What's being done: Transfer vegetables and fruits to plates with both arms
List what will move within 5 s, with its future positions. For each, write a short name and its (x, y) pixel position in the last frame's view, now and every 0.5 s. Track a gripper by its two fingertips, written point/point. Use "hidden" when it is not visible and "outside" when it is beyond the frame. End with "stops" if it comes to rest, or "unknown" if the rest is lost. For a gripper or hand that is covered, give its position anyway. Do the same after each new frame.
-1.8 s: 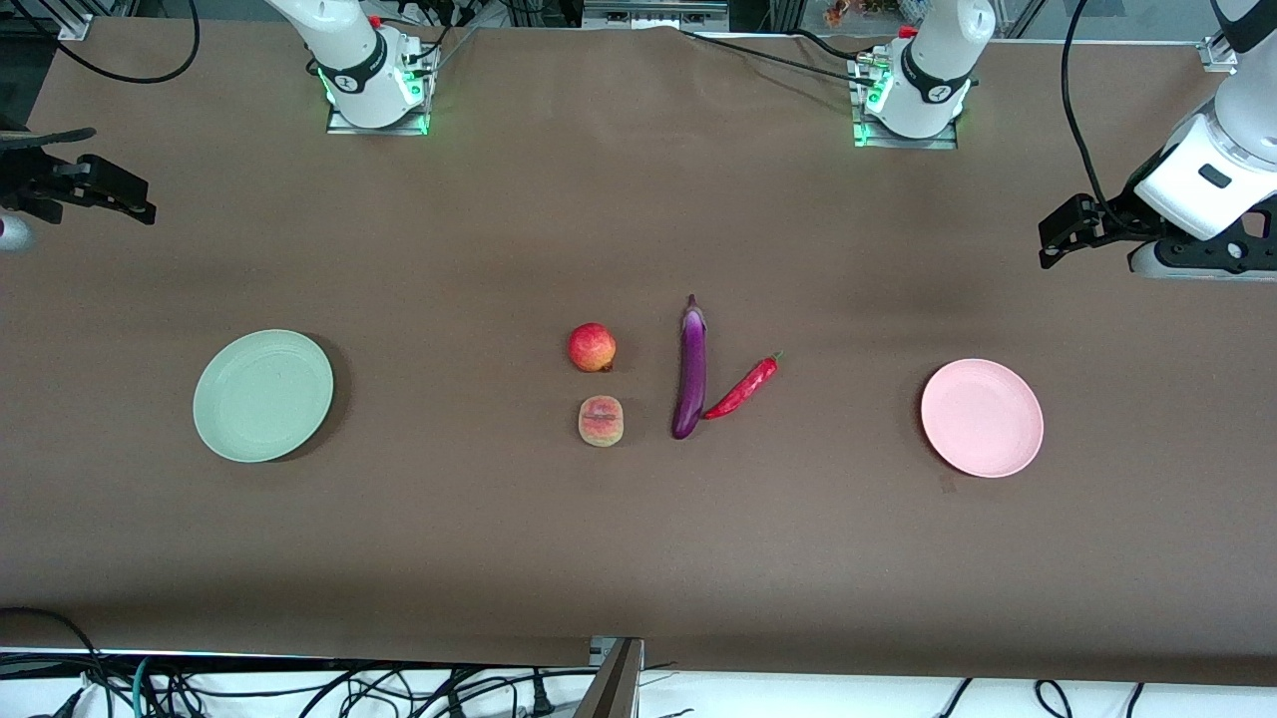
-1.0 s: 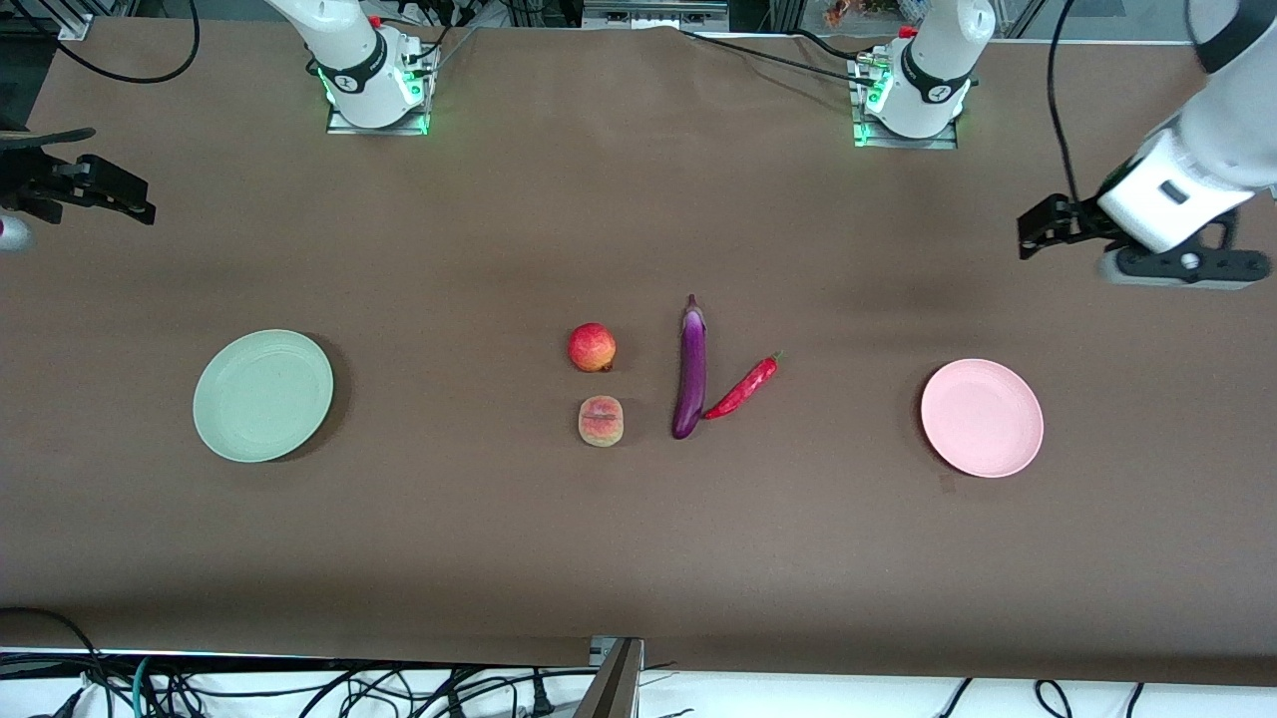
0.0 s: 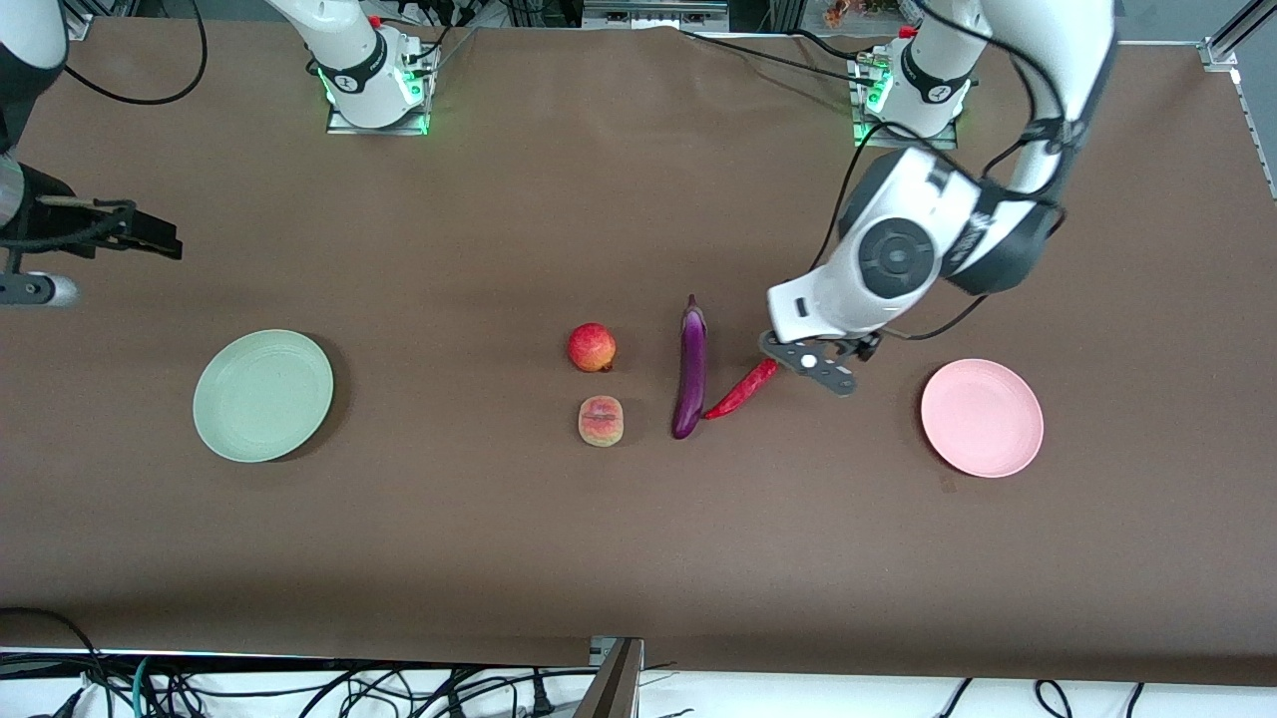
red chili pepper: (742, 389) (742, 389) (750, 387) (778, 381) (815, 377) (951, 405) stops
red pomegranate: (591, 347) (591, 347) (591, 347) (591, 347) (591, 347) (591, 347) (591, 347) (537, 347) (393, 364) (261, 382) (248, 386)
robot's left gripper: (787, 315)/(839, 346) (746, 344)/(783, 382) (739, 356)/(765, 390) (753, 368)/(761, 380) (837, 348)/(850, 359) (964, 376)/(981, 382) (950, 387)/(965, 390) (943, 386)/(982, 395) (873, 382)/(930, 403) (718, 353)/(773, 366) (670, 377)/(720, 384)
robot's right gripper: (96, 251)/(176, 253) (237, 312)/(307, 307) (374, 348)/(435, 347) (483, 352)/(538, 355) (548, 355)/(598, 362) (563, 350)/(613, 356) (570, 349)/(611, 353) (516, 349)/(559, 352) (327, 382)/(373, 380) (231, 388)/(276, 384) (224, 392)/(268, 387)

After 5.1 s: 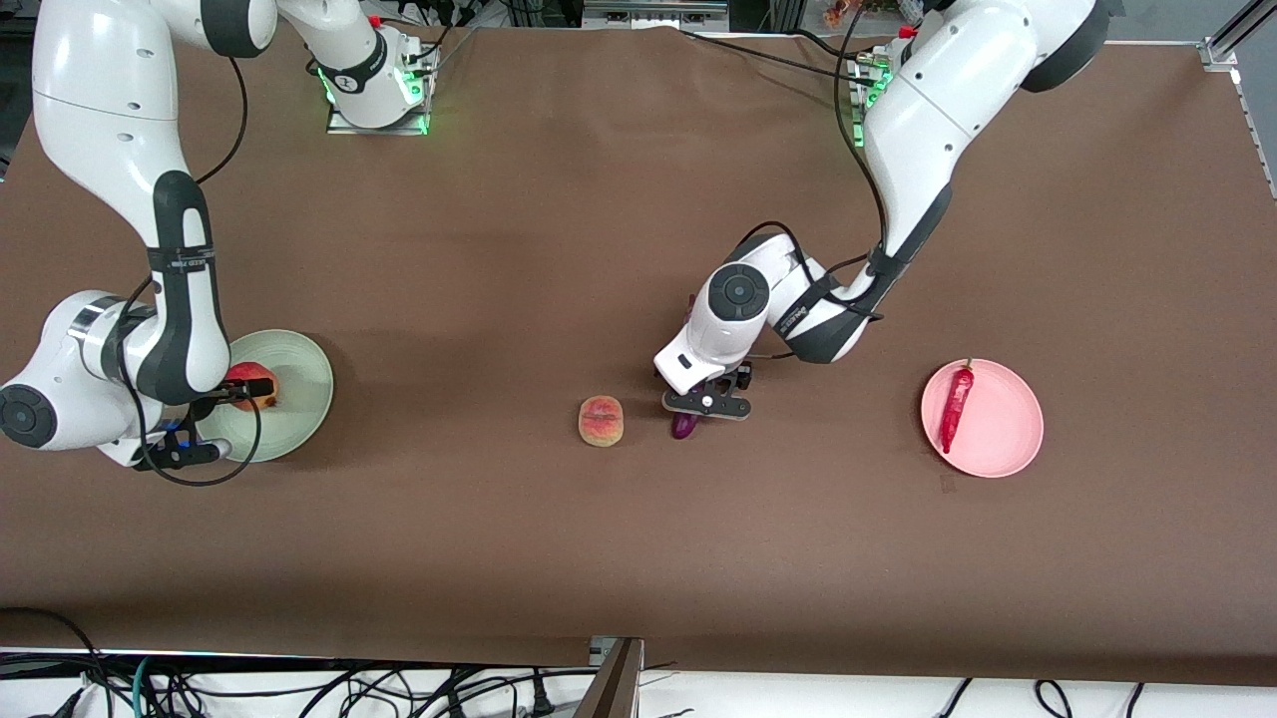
purple eggplant: (690, 369) (714, 374) (818, 383) (953, 394) (1012, 401) stops
pink-yellow peach: (601, 421) (601, 421) (601, 421) (601, 421) (601, 421) (601, 421) (601, 421) (572, 420) (467, 408) (317, 388) (275, 383)
robot's left gripper: (671, 379)/(719, 386) (696, 392)/(718, 393) (805, 393)/(828, 394) (952, 408)/(973, 418) (997, 417)/(1015, 430) (977, 411)/(1022, 445) (1037, 378)/(1101, 420) (1075, 349)/(1159, 373) (1058, 313)/(1143, 322) (1050, 274)/(1133, 282) (1049, 276)/(1132, 285)
robot's right gripper: (222, 392)/(265, 387) (219, 403)/(272, 394) (341, 400)/(395, 399) (491, 388)/(543, 403) (571, 393)/(622, 407) (568, 409)/(620, 419) (574, 416)/(624, 424) (570, 425)/(610, 431) (423, 411)/(469, 409) (289, 392)/(333, 385) (261, 388)/(302, 383)

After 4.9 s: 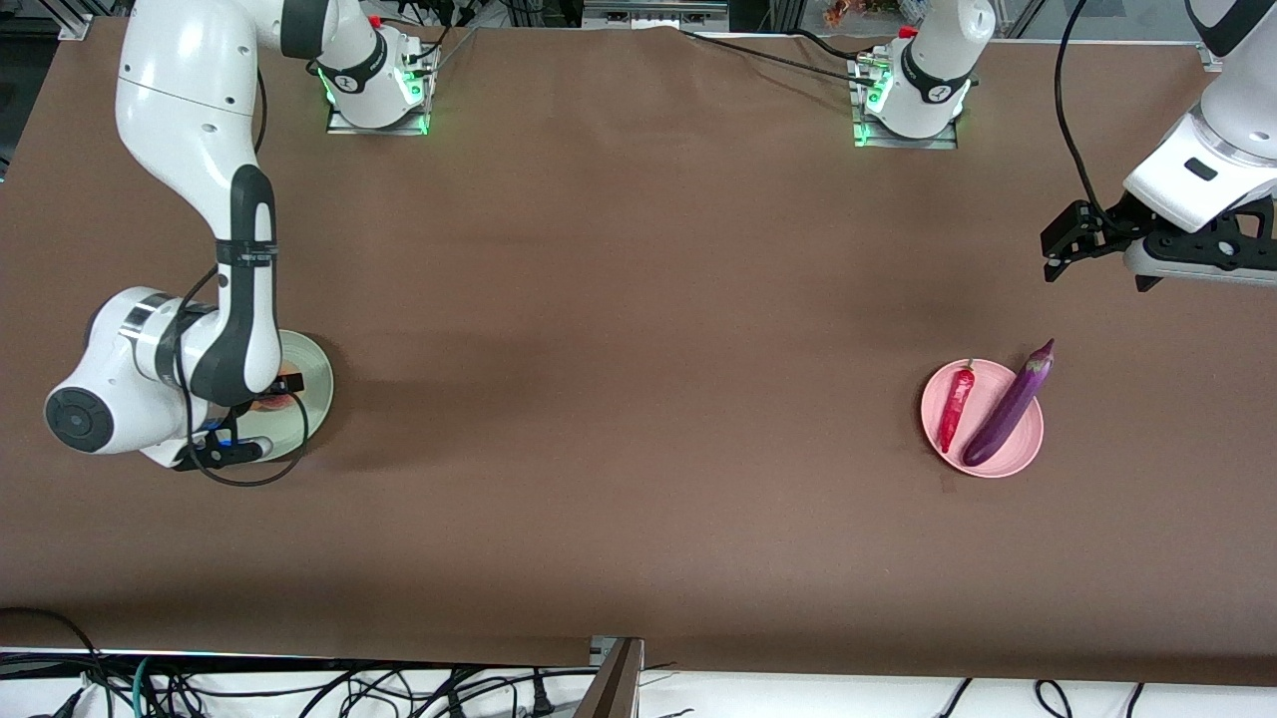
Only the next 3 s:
pink-yellow peach: (275, 383) hidden (295, 357) stops
robot's right gripper: (253, 387)/(294, 382) (265, 393)/(312, 386) (241, 391)/(297, 382) (243, 388)/(299, 383) (198, 327)/(262, 332) (158, 234)/(229, 238) (126, 213)/(210, 216)

